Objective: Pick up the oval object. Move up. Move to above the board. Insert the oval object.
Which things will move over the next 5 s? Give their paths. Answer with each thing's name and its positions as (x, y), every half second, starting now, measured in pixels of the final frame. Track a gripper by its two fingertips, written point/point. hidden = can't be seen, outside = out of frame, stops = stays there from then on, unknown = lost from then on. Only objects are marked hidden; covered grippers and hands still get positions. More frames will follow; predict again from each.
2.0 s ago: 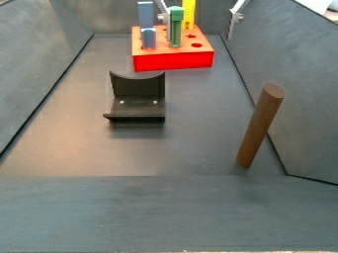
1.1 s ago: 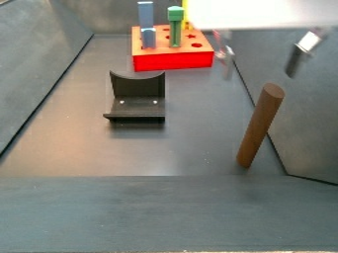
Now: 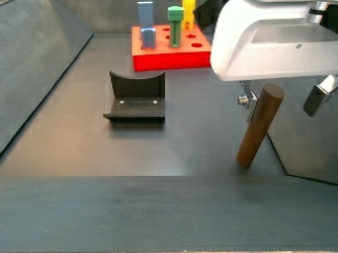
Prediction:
brown oval peg: (260, 126) (265, 126) (270, 126) (276, 126) (286, 108) (310, 100) (329, 104) hidden hidden hidden hidden
gripper: (250, 117)/(305, 113) (265, 122)/(289, 119) (266, 120)/(290, 117) (267, 120)/(291, 117) (274, 100)/(299, 98) (324, 83)/outside outside outside stops

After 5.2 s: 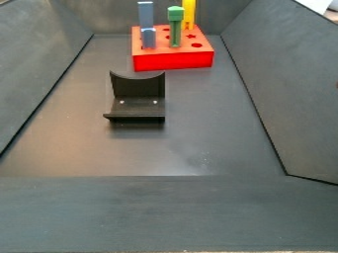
brown oval peg: hidden hidden hidden hidden (329, 54) (298, 34) (253, 10) (231, 4) hidden hidden hidden

